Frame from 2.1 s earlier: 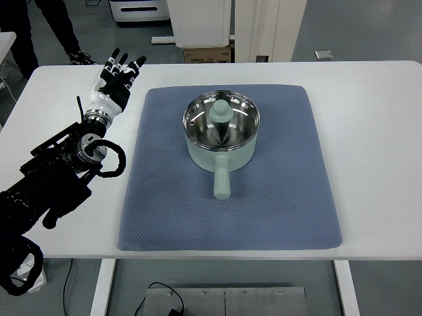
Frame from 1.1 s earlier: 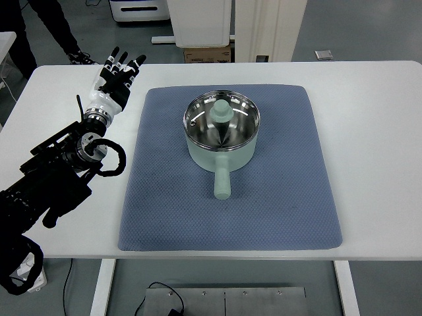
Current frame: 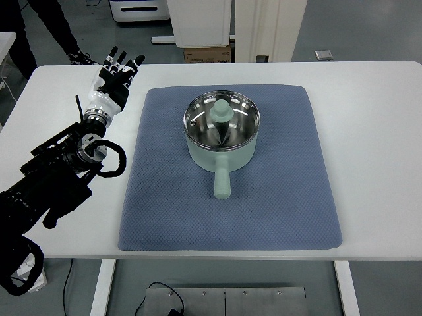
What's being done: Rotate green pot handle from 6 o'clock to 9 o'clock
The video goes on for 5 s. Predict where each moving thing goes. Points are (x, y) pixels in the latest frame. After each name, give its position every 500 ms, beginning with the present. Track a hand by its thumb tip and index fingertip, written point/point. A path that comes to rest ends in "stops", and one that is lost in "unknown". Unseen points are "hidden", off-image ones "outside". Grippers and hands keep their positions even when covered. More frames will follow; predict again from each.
black and white robot hand: (143, 56)/(116, 47) (127, 32)/(98, 24) (111, 9)/(79, 0) outside (183, 41)/(188, 0) (188, 88)/(216, 45) (195, 148)/(252, 100) (199, 187)/(273, 143) (199, 197)/(275, 167) (190, 210)/(263, 190) (181, 218)/(252, 204)

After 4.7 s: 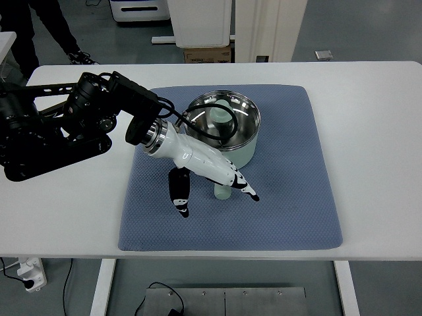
green pot with lid: (221, 135) (220, 135) (219, 135) (217, 135) (215, 135) (213, 133) (210, 131) (208, 130) stops
black and white robot hand: (186, 216)/(258, 199) (178, 219)/(248, 207) (168, 216)/(236, 207) (155, 213)/(221, 206) (142, 205)/(207, 200) (132, 196)/(196, 191) (120, 191)/(183, 183) (111, 180)/(172, 169) (105, 169)/(163, 155) (123, 191)/(186, 179) (175, 216)/(246, 187)

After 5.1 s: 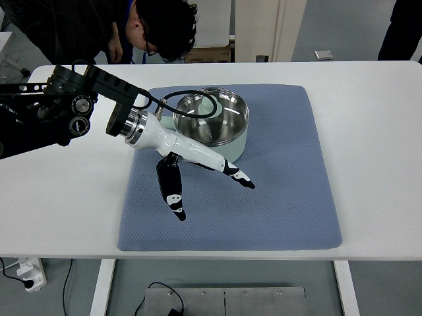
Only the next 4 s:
black and white robot hand: (183, 219)/(254, 188) (215, 115)/(249, 54) (191, 51)/(170, 3) (171, 54)/(145, 20) (152, 56)/(123, 35) (145, 58)/(114, 41) (148, 62)/(118, 48) (157, 70)/(130, 55) (165, 76)/(140, 58)

